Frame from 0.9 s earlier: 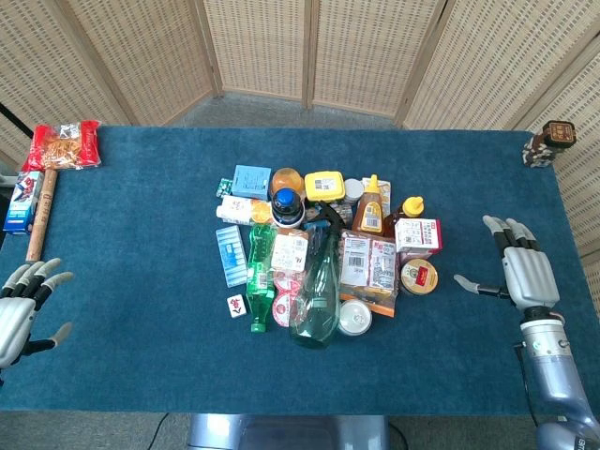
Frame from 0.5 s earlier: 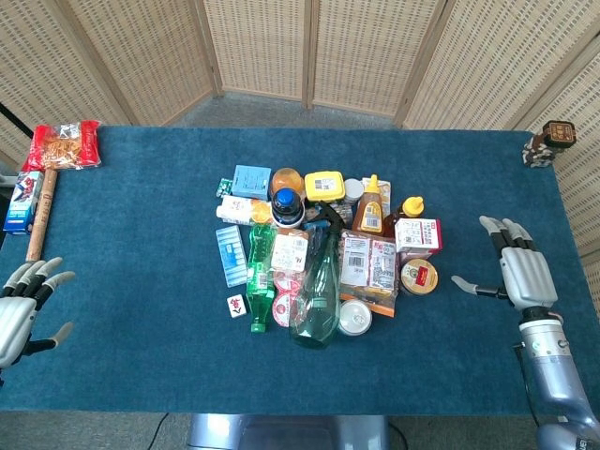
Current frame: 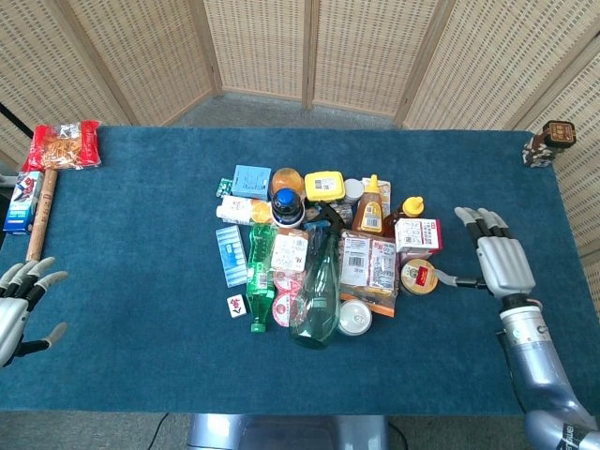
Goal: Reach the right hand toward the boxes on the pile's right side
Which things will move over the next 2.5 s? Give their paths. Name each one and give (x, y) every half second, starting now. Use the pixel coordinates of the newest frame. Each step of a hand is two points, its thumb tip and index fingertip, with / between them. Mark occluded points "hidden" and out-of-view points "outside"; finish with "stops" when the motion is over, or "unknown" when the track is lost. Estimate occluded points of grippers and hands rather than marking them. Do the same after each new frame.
white and red carton: (418, 236) (418, 236) (417, 236) (416, 242) (424, 244) (438, 233)
left robot hand: (66, 323)/(67, 274) (60, 323)/(62, 274) (57, 323)/(59, 275) (52, 325)/(52, 276) (52, 324)/(52, 275) (59, 323)/(60, 274)
right robot hand: (434, 272)/(456, 209) (408, 270)/(425, 209) (404, 266)/(422, 205) (404, 260)/(424, 200) (408, 257)/(429, 202) (423, 244)/(444, 194)

